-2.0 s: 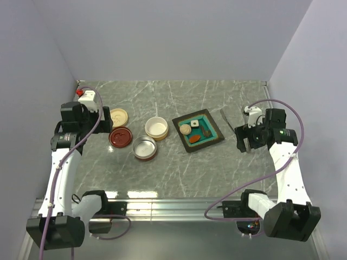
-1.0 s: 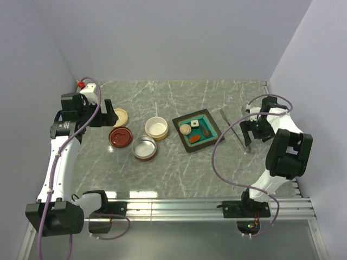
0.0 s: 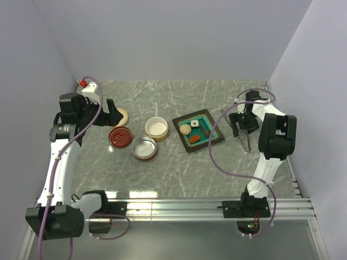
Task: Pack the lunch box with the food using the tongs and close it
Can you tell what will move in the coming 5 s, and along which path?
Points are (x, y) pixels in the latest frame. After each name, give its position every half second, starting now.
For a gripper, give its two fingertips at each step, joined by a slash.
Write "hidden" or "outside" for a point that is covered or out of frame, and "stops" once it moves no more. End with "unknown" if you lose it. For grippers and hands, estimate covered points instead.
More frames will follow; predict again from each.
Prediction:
metal tongs: (239, 128) (239, 128) (242, 114) (237, 117) (216, 119) (206, 124) (204, 127) (203, 129) (202, 128) stops
robot's left gripper: (105, 113)/(122, 115) (107, 114)/(123, 117) (112, 115)/(127, 120) (114, 113)/(128, 120) (115, 112)/(129, 119) stops
robot's right gripper: (234, 136)/(248, 133) (235, 133)/(244, 131) (239, 120)/(247, 118) (233, 123)/(240, 121) (213, 127)/(219, 122) (205, 131)/(211, 126) (204, 132)/(209, 129) (203, 135)/(209, 130) (202, 134)/(209, 130) stops

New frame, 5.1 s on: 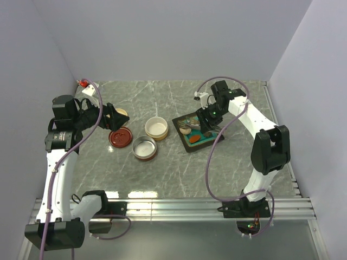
metal tongs: (201, 126) (201, 127) (202, 128) (203, 129) (204, 123) (184, 127) (168, 138) (161, 143) (158, 144) (157, 144) (164, 136)
beige steamed bun: (185, 129) (185, 129) (185, 129) (186, 129) (186, 124) (162, 127) (148, 142) (144, 147) (142, 149) stops
robot's right gripper: (202, 133)/(208, 128) (202, 133)/(208, 128) (203, 135)/(209, 130) (204, 136)/(209, 132) (206, 129)/(210, 125) (186, 132)/(190, 127) (169, 144)/(172, 138) (164, 150)/(167, 144) (161, 151)/(165, 144) (160, 153)/(165, 145) (161, 148)/(166, 140)

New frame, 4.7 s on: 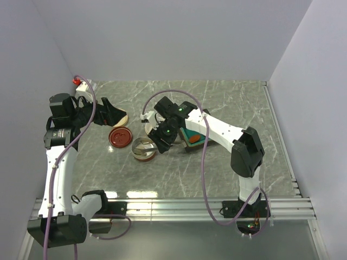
metal tongs: (157, 144) (170, 129) (199, 122) (213, 118) (211, 117) stops
robot's left gripper: (111, 109)/(125, 112) (111, 109)/(125, 112) (111, 109)/(125, 113) (113, 110)/(127, 115) (114, 111)/(127, 116) (115, 114)/(128, 119) stops
robot's right gripper: (161, 153)/(165, 145) (166, 138)/(171, 130) (206, 125)/(213, 119) (218, 126)/(221, 118) (214, 123)/(217, 116) (212, 122)/(214, 114) (211, 122)/(213, 114) (210, 122)/(212, 114) (211, 122)/(213, 114) stops

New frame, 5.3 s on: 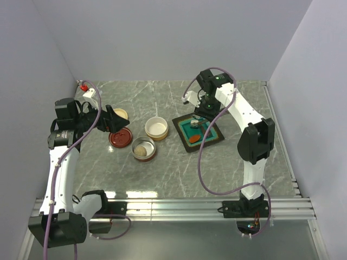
metal tongs: (208, 118) (208, 118) (193, 123) (177, 130) (168, 135) (166, 136) (165, 135) (165, 136) (172, 125) (210, 120) (221, 127)
black and white sushi roll: (195, 125) (194, 124) (176, 131) (155, 139) (148, 144) (147, 145) stops
robot's right gripper: (212, 122)/(214, 114) (211, 122)/(213, 116) (202, 122)/(203, 116) (178, 134)/(178, 128) (171, 140)/(171, 133) (171, 140)/(170, 133) (170, 140)/(170, 133) (169, 142)/(169, 133) (174, 131)/(174, 122) (216, 130)/(220, 123) (222, 134)/(228, 129)

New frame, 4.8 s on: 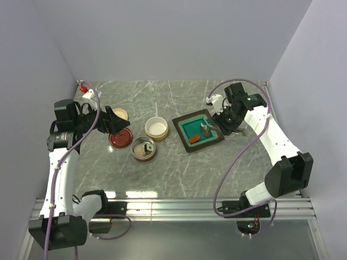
metal tongs: (222, 127) (219, 128) (217, 130) (216, 130) (208, 124) (188, 117) (172, 123) (171, 126) (170, 127) (192, 115) (217, 134)
brown shrimp: (205, 131) (205, 131) (205, 131) (204, 130) (193, 123) (172, 116) (157, 124) (156, 127) (156, 129) stops
robot's right gripper: (223, 134)/(228, 129) (219, 134)/(225, 130) (218, 137)/(223, 132) (217, 138)/(220, 135) (214, 128)/(217, 126) (180, 124)/(183, 120) (173, 128)/(176, 125) (173, 130)/(175, 127) (171, 132)/(176, 127) (194, 123)/(198, 118) (220, 142)/(223, 135)

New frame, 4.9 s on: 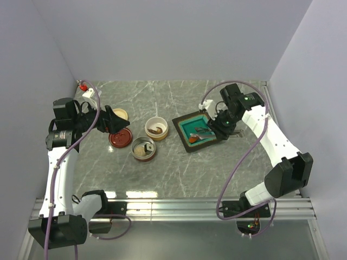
metal tongs: (216, 133) (219, 135) (215, 135) (212, 135) (210, 134) (212, 133) (214, 133) (212, 132) (206, 121) (190, 118) (175, 119)
orange chicken wing: (194, 138) (194, 138) (194, 138) (194, 137) (194, 136) (194, 136) (194, 136) (196, 135) (188, 122) (172, 118) (158, 121)
robot's right gripper: (218, 140)/(222, 133) (222, 141)/(225, 133) (218, 142)/(220, 134) (214, 142)/(215, 134) (213, 140)/(215, 132) (215, 140)/(216, 132) (217, 141)/(219, 132) (218, 137)/(219, 132) (212, 130)/(214, 125) (185, 124)/(187, 120) (177, 124)/(180, 119)

